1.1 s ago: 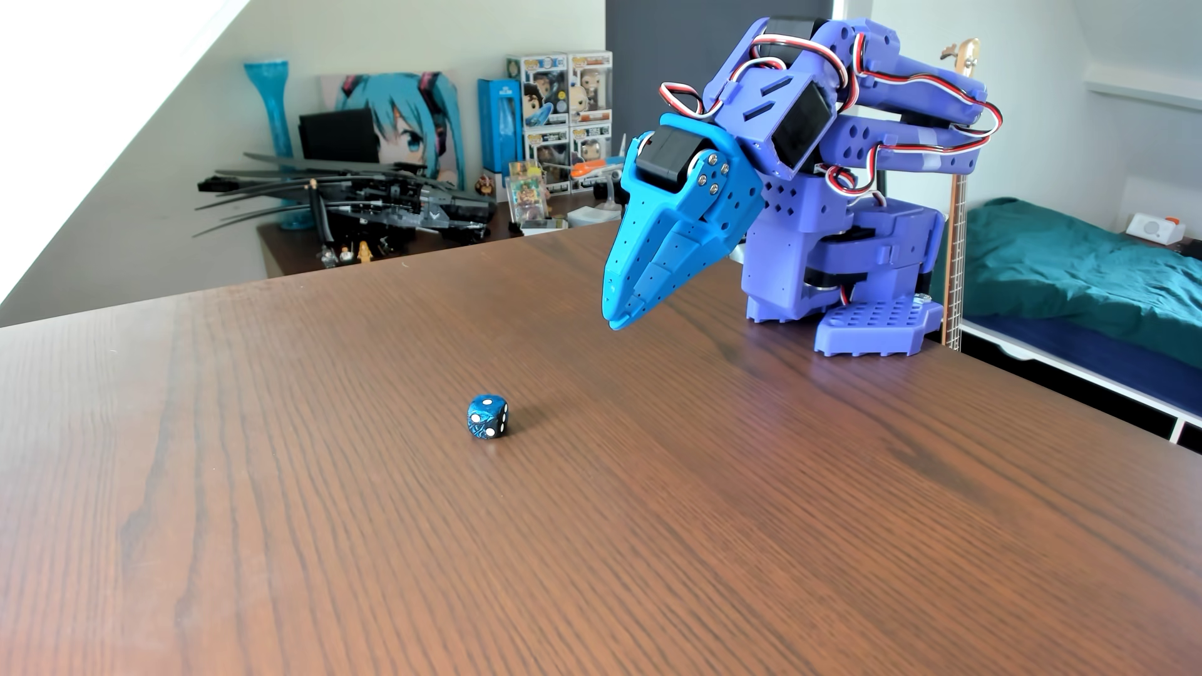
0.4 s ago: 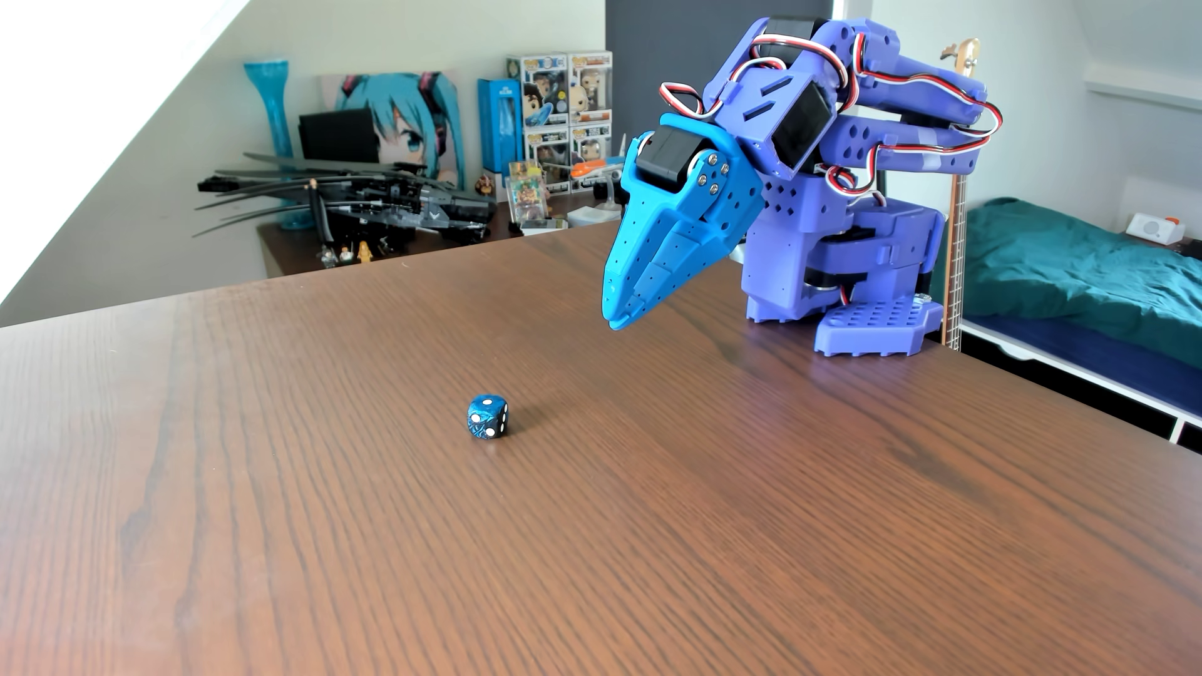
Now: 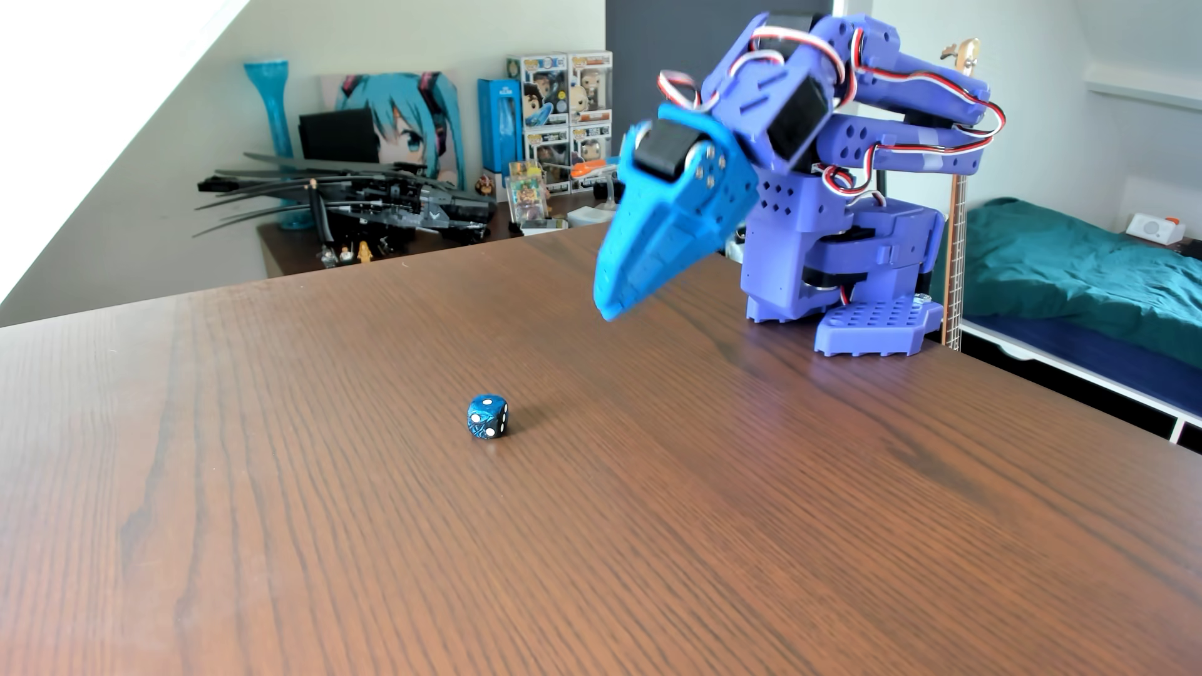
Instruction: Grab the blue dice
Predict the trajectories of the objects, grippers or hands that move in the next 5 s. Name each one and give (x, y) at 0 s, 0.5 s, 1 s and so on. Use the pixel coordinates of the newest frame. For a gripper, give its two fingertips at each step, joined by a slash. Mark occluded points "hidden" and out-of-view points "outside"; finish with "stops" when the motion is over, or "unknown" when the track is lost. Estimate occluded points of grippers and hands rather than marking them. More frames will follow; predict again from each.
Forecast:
blue die with white pips: (488, 417) (488, 417) (488, 417) (488, 417) (488, 417) (488, 417) (488, 417) (488, 417) (501, 410) (480, 320) (423, 201)
blue robot gripper: (599, 308)/(608, 317) (571, 103)/(579, 113) (520, 308)/(535, 304) (463, 380)/(525, 353) (460, 399)/(527, 365) (480, 415)/(542, 375) (451, 426)/(516, 392) (460, 430)/(526, 394) (479, 421)/(526, 394) (459, 331)/(496, 319) (400, 210)/(451, 207)

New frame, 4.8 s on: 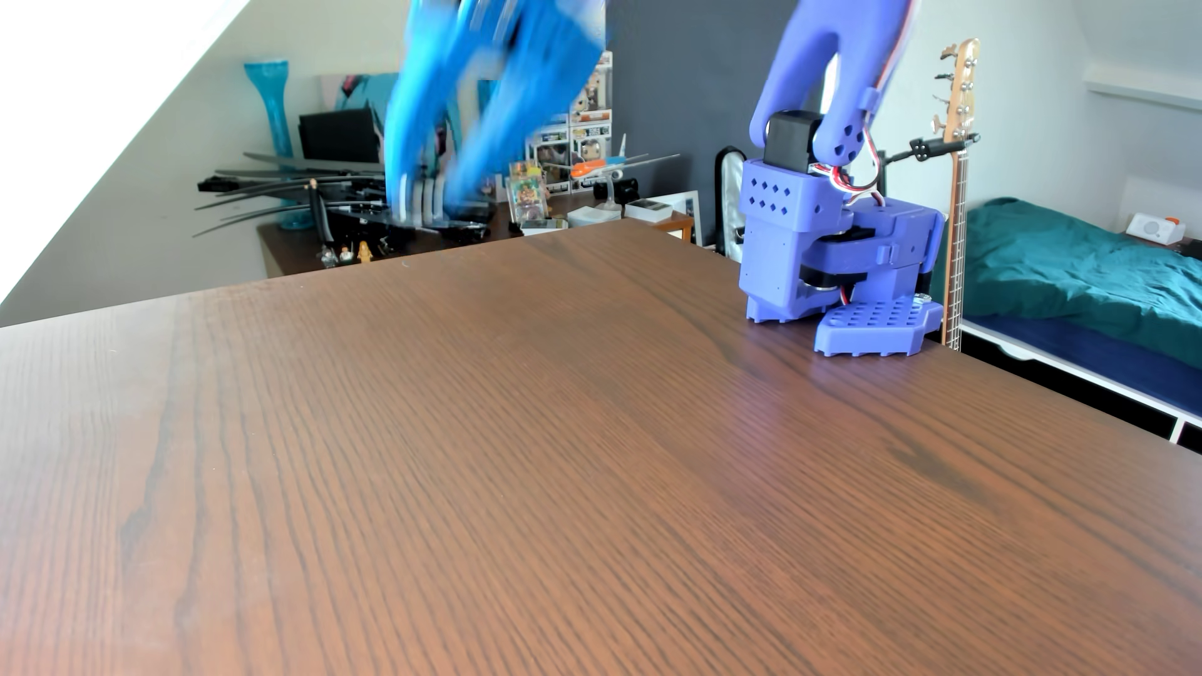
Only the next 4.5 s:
blue die with white pips: (423, 201) hidden hidden hidden (656, 401) (836, 555) (945, 648) stops
blue robot gripper: (400, 210)/(451, 207) outside outside outside (604, 8)/(604, 20) (602, 20)/(606, 32) (595, 109)/(603, 119) (602, 287)/(610, 298) (601, 308)/(611, 319) (610, 315)/(620, 325)

